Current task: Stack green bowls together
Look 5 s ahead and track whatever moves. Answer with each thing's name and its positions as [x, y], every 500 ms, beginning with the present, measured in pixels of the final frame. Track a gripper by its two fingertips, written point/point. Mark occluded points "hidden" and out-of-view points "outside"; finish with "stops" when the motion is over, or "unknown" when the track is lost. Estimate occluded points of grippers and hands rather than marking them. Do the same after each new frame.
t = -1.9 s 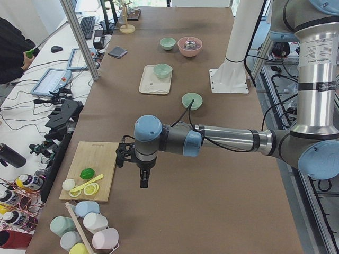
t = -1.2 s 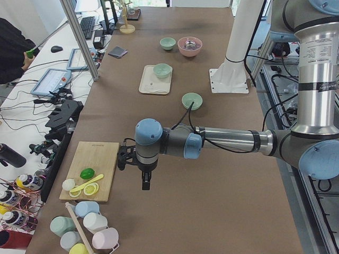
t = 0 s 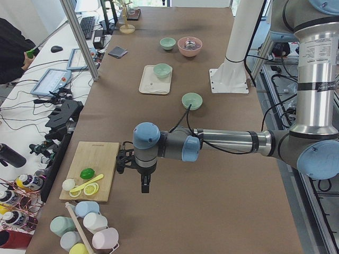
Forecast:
robot's left gripper: [146, 189]/[147, 170] [146, 190]/[147, 170] [145, 190]/[147, 171] [145, 191]/[146, 171] [143, 190]/[144, 170] [139, 185]/[141, 166] [127, 165]/[133, 148] [124, 152]/[133, 137] [128, 135]/[135, 122] [142, 117]/[145, 103] [160, 103]/[161, 89]
robot's right gripper: [164, 6]/[165, 1] [164, 6]/[165, 1] [164, 6]/[165, 1] [164, 6]/[164, 1] [164, 6]/[164, 1] [164, 6]/[164, 1] [162, 6]/[162, 1] [158, 8]/[158, 4] [156, 12]/[155, 7] [154, 16]/[153, 12] [155, 22]/[154, 17]

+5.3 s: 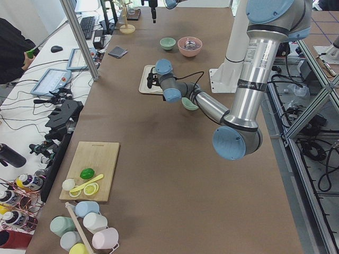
green bowl: [192, 101] hidden hidden hidden hidden [189, 96] [182, 89] [169, 76] [163, 70] stops
robot's left gripper: [167, 99]/[168, 87] [176, 107]/[178, 95] [182, 111]/[184, 100] [187, 111]/[189, 101] [188, 110]/[189, 105] [188, 106]/[188, 106] [185, 99]/[185, 98] [177, 86]/[177, 85] [173, 75]/[173, 74] [172, 74]/[172, 73] [170, 73]/[170, 73]
robot's right gripper: [155, 24]/[154, 20] [156, 27]/[154, 23] [155, 27]/[154, 23] [155, 28]/[153, 24] [154, 28]/[153, 24] [154, 29]/[153, 24] [156, 31]/[153, 27] [162, 34]/[159, 31] [166, 39]/[162, 36] [168, 41]/[165, 39] [167, 41]/[167, 41]

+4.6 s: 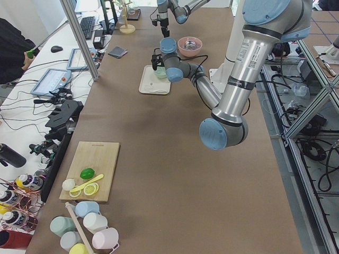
green bowl: [167, 43] [167, 41] [167, 39] [163, 37] [159, 35] [155, 33] stops
robot's left gripper: [171, 74]/[171, 74] [169, 72]/[169, 72] [167, 71]/[167, 71] [165, 70]/[165, 70] [163, 70]/[163, 69] [164, 71]/[164, 71] [164, 71]/[164, 70] [163, 71]/[163, 71] [161, 71]/[161, 71] [161, 72]/[161, 72] [161, 77]/[161, 70]
robot's right gripper: [168, 42]/[166, 40] [167, 41]/[167, 41] [164, 37]/[164, 37] [158, 32]/[158, 32] [155, 32]/[155, 32] stops

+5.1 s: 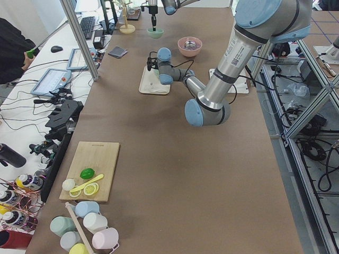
green bowl: [155, 33] [155, 39] [155, 44] [157, 53] [159, 59] [160, 61] [161, 62] [161, 64] stops
robot's left gripper: [161, 77]/[161, 70] [156, 76]/[156, 64] [147, 79]/[146, 67] [144, 81]/[143, 68] [143, 82]/[142, 69] [143, 82]/[142, 69] [143, 82]/[142, 69] [143, 82]/[142, 69] [134, 85]/[132, 72] [110, 107]/[111, 93] [106, 135]/[112, 123]
robot's right gripper: [154, 31]/[154, 31] [151, 31]/[151, 31] [152, 38]/[152, 38] [157, 53]/[157, 53] [160, 57]/[160, 57] [161, 59]/[161, 59] [161, 59]/[161, 59] [160, 59]/[161, 57] [153, 47]/[155, 46] [145, 33]/[148, 31] [152, 23]/[151, 18]

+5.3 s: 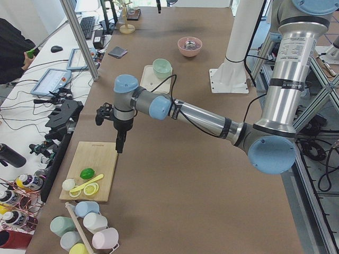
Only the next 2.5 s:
robot's left gripper: [119, 151]/[123, 137] [134, 168]/[135, 151] [140, 176]/[138, 158] [138, 181]/[136, 162] stops
robot's right gripper: [160, 14]/[158, 8] [165, 7]/[165, 3] [164, 5]/[164, 1] stops

